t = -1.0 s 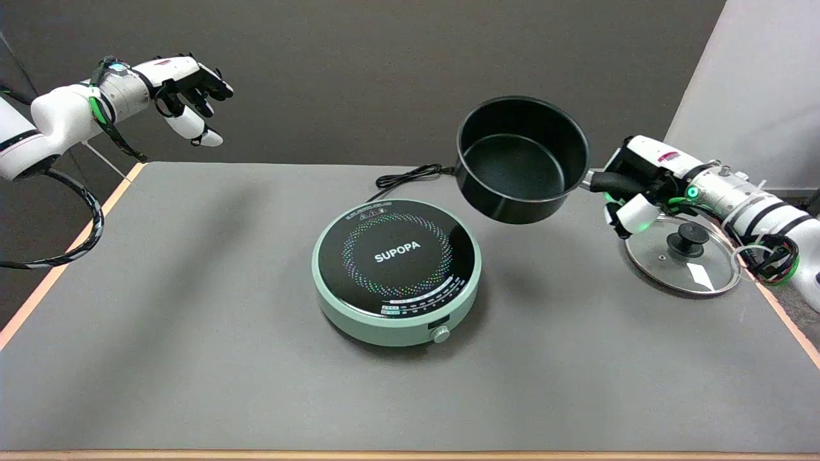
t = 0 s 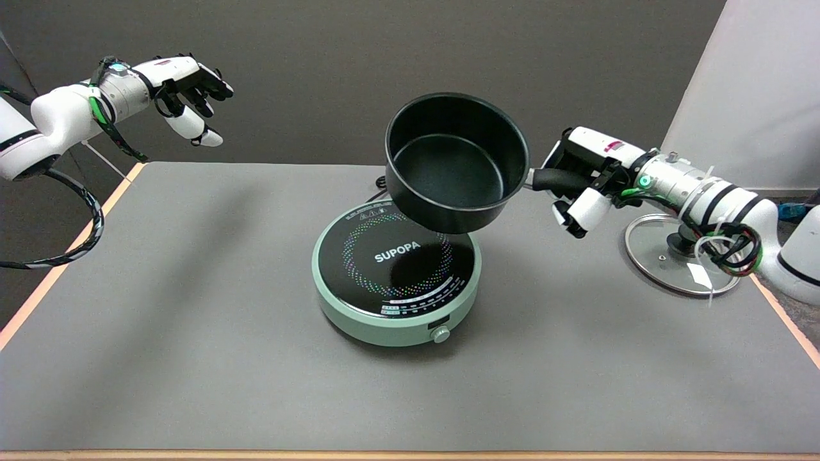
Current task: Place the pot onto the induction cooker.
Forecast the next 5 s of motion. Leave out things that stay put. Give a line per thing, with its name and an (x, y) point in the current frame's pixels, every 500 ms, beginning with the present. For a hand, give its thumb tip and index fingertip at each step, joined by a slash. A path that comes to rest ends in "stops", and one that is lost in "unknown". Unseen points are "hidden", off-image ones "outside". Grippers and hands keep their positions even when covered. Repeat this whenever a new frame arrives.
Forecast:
black saucepan: (463, 164) (439, 166) (415, 168) (402, 181) (398, 191) (401, 214) (402, 228) (402, 238) (406, 227) stops
right robot hand: (556, 205)/(562, 193) (533, 208)/(540, 197) (510, 211)/(518, 200) (500, 219)/(506, 208) (495, 225)/(501, 215) (501, 241)/(506, 232) (505, 249)/(507, 239) (507, 254)/(507, 243) (511, 246)/(510, 228) (512, 250)/(506, 222) (526, 271)/(483, 174)

